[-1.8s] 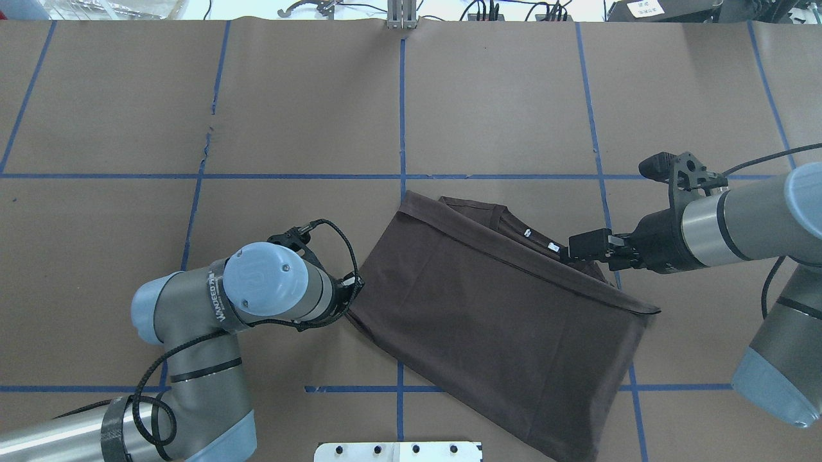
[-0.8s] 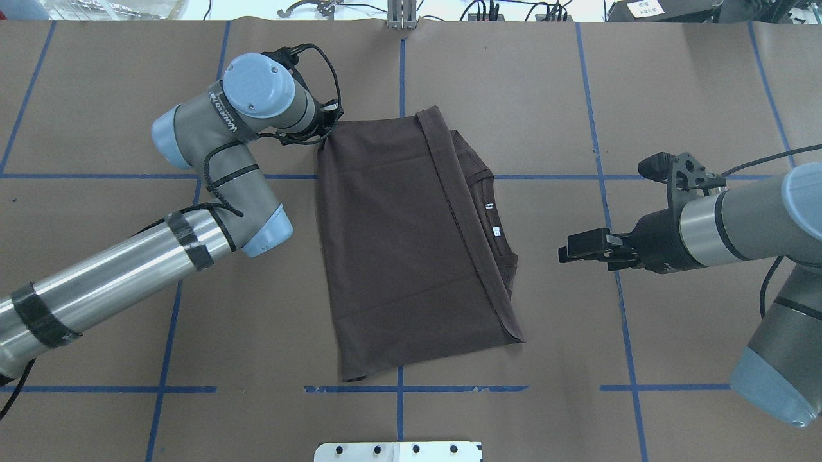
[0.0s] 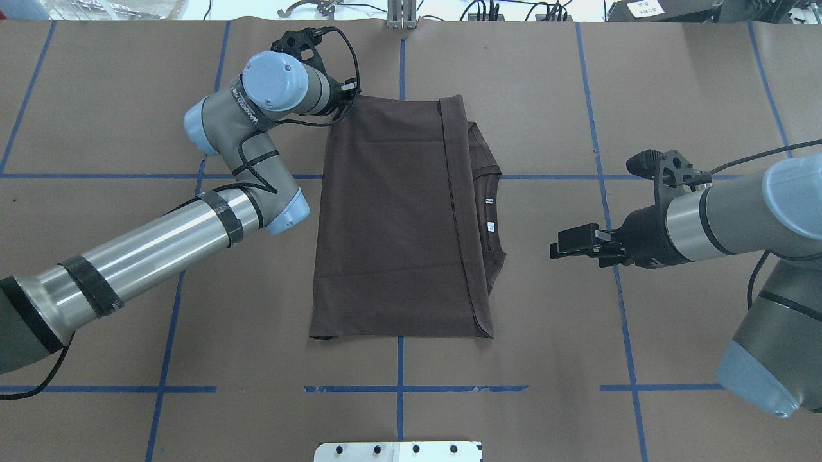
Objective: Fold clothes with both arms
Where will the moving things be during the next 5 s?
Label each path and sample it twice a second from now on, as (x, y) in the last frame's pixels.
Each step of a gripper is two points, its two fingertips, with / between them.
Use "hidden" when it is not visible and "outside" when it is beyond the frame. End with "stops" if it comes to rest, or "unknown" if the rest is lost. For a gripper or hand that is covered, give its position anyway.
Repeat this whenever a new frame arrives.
robot's left gripper: (341, 101)/(342, 101) (324, 86)/(349, 78) (295, 95)/(338, 81) (280, 106)/(326, 92) (279, 108)/(326, 95) (278, 109)/(324, 95) (277, 110)/(324, 96) (278, 110)/(324, 97) (281, 110)/(327, 96) stops
robot's right gripper: (552, 252)/(597, 260) (547, 252)/(593, 260) (495, 261)/(547, 265) (463, 308)/(513, 305) (465, 324)/(513, 318) (472, 327)/(521, 320) (481, 323)/(529, 316) (490, 312)/(539, 305) (511, 305)/(559, 297) (518, 280)/(567, 272) (492, 244)/(542, 236)

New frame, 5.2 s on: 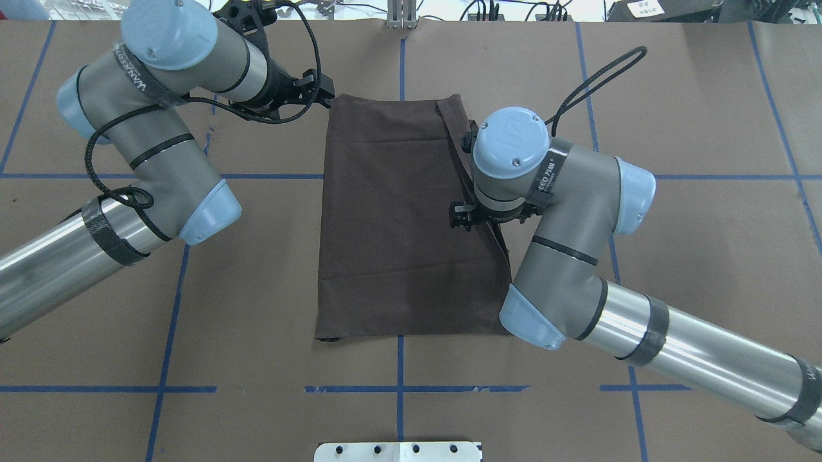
robot's left gripper: (280, 115)/(327, 103) (261, 114)/(307, 102) (253, 113)/(299, 102) (253, 113)/(299, 101) (257, 109)/(304, 97) (265, 104)/(313, 91) (265, 132)/(312, 115) (292, 265)/(333, 236) (301, 340)/(340, 308) (304, 349)/(343, 317) (313, 342)/(347, 313)
robot's right gripper: (471, 227)/(520, 219) (460, 199)/(505, 190) (465, 192)/(508, 183) (466, 192)/(509, 184) (493, 176)/(536, 166) (547, 133)/(592, 122) (520, 131)/(566, 125) (490, 190)/(539, 192) (478, 216)/(529, 221) stops

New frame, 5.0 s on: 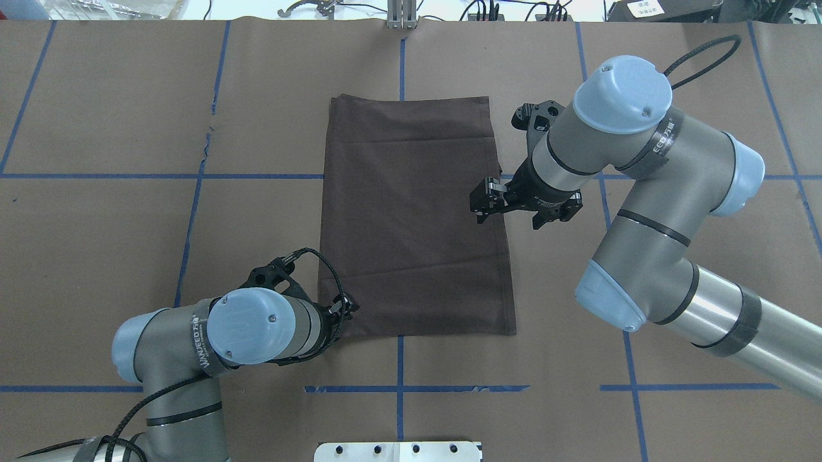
robot's left gripper: (312, 343)/(348, 314) (315, 337)/(346, 311) (317, 337)/(348, 312) (335, 325)/(338, 322) (338, 321)/(339, 320) stops
robot's right gripper: (481, 219)/(532, 224) (481, 220)/(532, 225) (481, 220)/(532, 225) (481, 219)/(532, 225) (476, 227)/(526, 239) (450, 275)/(496, 301) (465, 297)/(508, 323) (476, 301)/(518, 326) (479, 301)/(521, 326) (480, 303)/(517, 324) (479, 305)/(510, 323)

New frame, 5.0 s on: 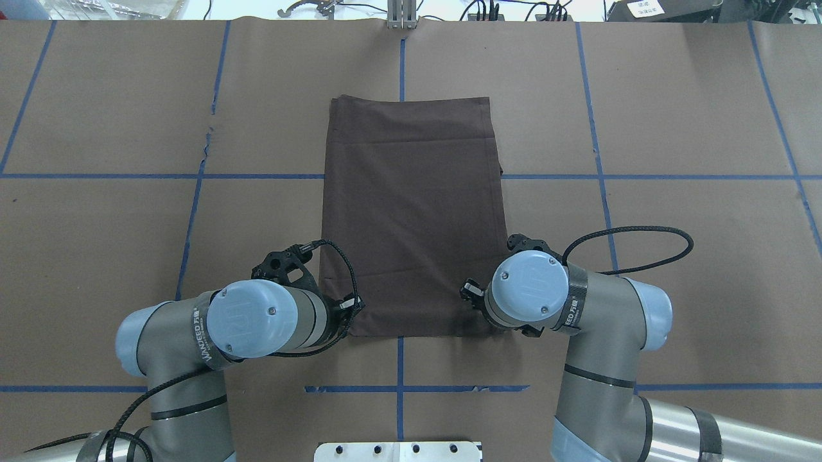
dark brown T-shirt: (414, 218) (413, 219) (412, 220) (410, 223) (409, 251) (406, 273) (406, 257) (409, 227) (412, 208) stops
robot's left gripper: (342, 319)/(343, 318) (342, 319)/(343, 318) (341, 319)/(343, 318) (341, 319)/(342, 318) (336, 340)/(337, 339) (327, 385)/(328, 384) (337, 313)/(338, 312) (328, 173)/(329, 172) (289, 125)/(319, 112) (273, 117)/(314, 100) (221, 116)/(265, 103)
robot's right gripper: (479, 305)/(511, 323) (477, 306)/(501, 319) (482, 308)/(484, 309) (476, 306)/(477, 306) (475, 341)/(477, 341) (475, 358)/(477, 359) (474, 272)/(475, 272) (464, 173)/(466, 174) (476, 135)/(493, 143) (477, 109)/(518, 127) (450, 126)/(495, 137)

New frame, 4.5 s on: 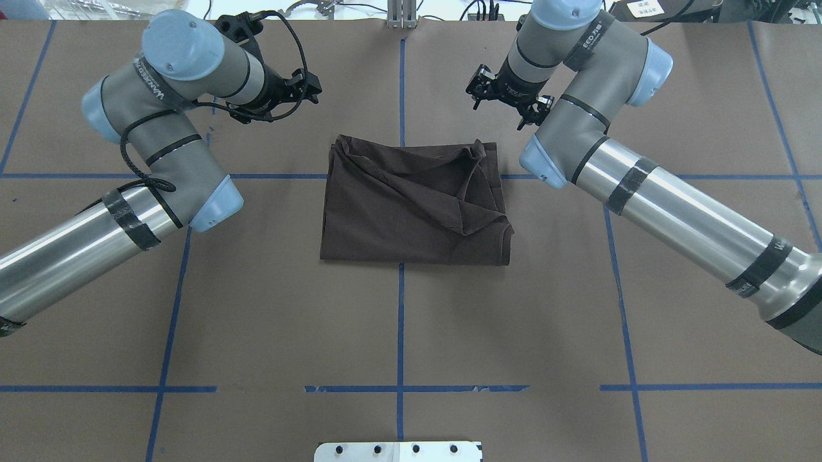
dark brown T-shirt: (415, 204) (415, 204) (415, 204) (415, 204) (415, 204) (415, 204) (420, 195) (429, 180) (435, 170) stops
robot's left gripper: (271, 116)/(312, 100) (218, 115)/(262, 103) (198, 109)/(245, 98) (192, 111)/(239, 99) (192, 110)/(239, 99) (194, 109)/(241, 98) (197, 108)/(244, 96) (200, 103)/(247, 91) (203, 100)/(251, 88) (196, 91)/(243, 80) (64, 53)/(115, 56)
robot's right gripper: (477, 108)/(517, 126) (447, 129)/(493, 139) (438, 203)/(482, 195) (444, 237)/(475, 226) (453, 236)/(467, 231) (463, 231)/(463, 231) (476, 182)/(477, 182) (478, 126)/(478, 126) (490, 105)/(498, 104) (526, 72)/(569, 67) (711, 69)/(766, 57)

